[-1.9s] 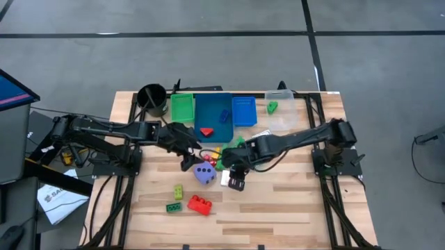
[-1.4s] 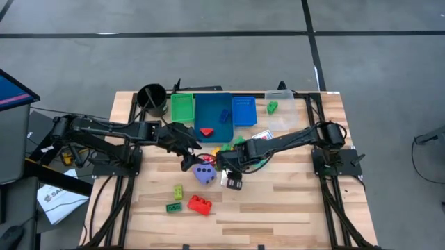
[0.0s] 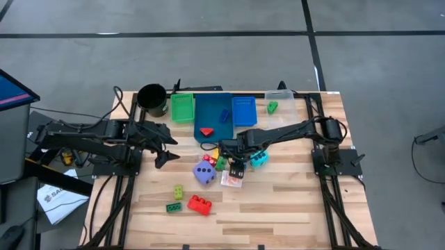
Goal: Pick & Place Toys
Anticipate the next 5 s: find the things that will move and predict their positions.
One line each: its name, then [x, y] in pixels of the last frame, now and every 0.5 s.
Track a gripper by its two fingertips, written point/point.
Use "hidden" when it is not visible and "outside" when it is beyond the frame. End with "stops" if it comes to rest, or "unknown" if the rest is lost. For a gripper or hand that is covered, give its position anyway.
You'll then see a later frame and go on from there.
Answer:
small blue block: hidden hidden hidden [237, 165] [238, 158] [239, 151] [242, 139] [245, 125] [248, 116] hidden hidden
robot's left gripper: [178, 144]/[180, 156] [177, 143]/[180, 155] [177, 143]/[181, 155] [177, 143]/[181, 154] [177, 143]/[181, 154] [177, 143]/[181, 154] [183, 140]/[187, 150] [190, 132]/[191, 143] [194, 116]/[200, 123] [196, 110]/[203, 115] [193, 104]/[201, 108]
robot's right gripper: [234, 167]/[237, 158] [237, 170]/[239, 162] [236, 171]/[238, 163] [239, 173]/[241, 168] [242, 173]/[244, 168] [240, 163]/[242, 158] [239, 138]/[243, 134] [238, 117]/[243, 114] [257, 101]/[263, 99] [268, 99]/[273, 97] [275, 100]/[281, 99]

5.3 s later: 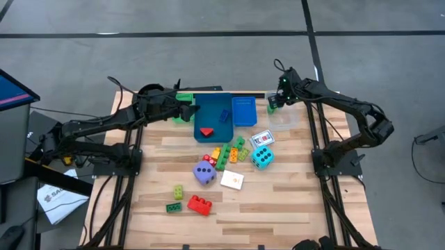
robot's left gripper: [192, 103]/[200, 106] [194, 106]/[201, 110] [199, 117]/[203, 123] [200, 121]/[202, 128] stops
robot's right gripper: [276, 101]/[282, 99] [266, 104]/[274, 100] [249, 130]/[256, 123] [237, 162]/[243, 154] [236, 153]/[242, 145] [234, 148]/[238, 141] [234, 148]/[240, 144] [235, 149]/[242, 147] [235, 150]/[242, 148] [236, 146]/[242, 142] [236, 145]/[243, 139]

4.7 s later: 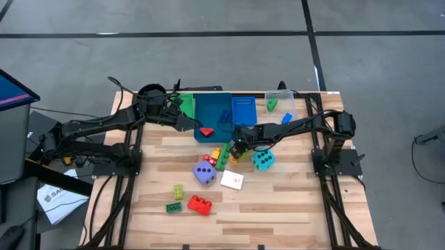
robot's right gripper: [236, 146]/[242, 142] [236, 145]/[243, 138] [237, 142]/[246, 136] [239, 142]/[249, 137] [238, 141]/[248, 137] [238, 141]/[248, 136] [236, 141]/[245, 135] [235, 142]/[244, 136] [239, 142]/[242, 140] [235, 138]/[236, 137] [237, 137]/[237, 136]

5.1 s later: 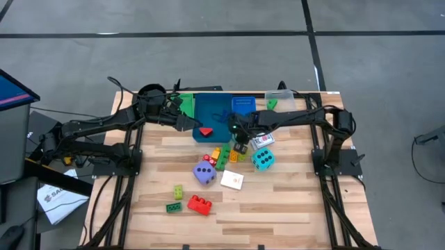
small green brick: hidden [237, 140] [237, 140] [237, 140] [237, 140] [237, 140] [235, 140] [229, 137] [224, 130] [229, 128] [255, 99]
robot's left gripper: [200, 123]/[203, 125] [200, 122]/[203, 125] [200, 122]/[203, 125] [200, 122]/[203, 125] [200, 122]/[203, 125] [200, 122]/[203, 125] [200, 122]/[203, 125] [200, 122]/[203, 125] [195, 115]/[195, 125] [176, 102]/[181, 113] [181, 105]/[186, 115]
robot's right gripper: [239, 138]/[240, 136] [238, 142]/[238, 133] [238, 137]/[238, 128] [236, 138]/[236, 129] [239, 143]/[238, 135] [241, 141]/[241, 138] [241, 139]/[241, 136] [232, 137]/[232, 134] [229, 133]/[230, 130] [233, 129]/[235, 126] [257, 100]/[260, 97]

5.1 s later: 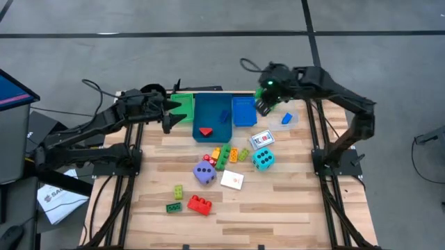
small green brick: [260, 93] hidden hidden hidden hidden hidden [271, 116] stops
turquoise die: [263, 159] [263, 159] [263, 159] [263, 159] [263, 159] [263, 159] [265, 162] [269, 170] [272, 175] stops
robot's right gripper: [262, 95]/[266, 92] [283, 100]/[287, 99] [283, 110]/[287, 109] [279, 103]/[284, 101] [268, 112]/[278, 109] [253, 133]/[262, 128] [246, 149]/[255, 144] [256, 170]/[265, 164] [252, 152]/[261, 147] [247, 154]/[257, 149] [244, 153]/[254, 148]

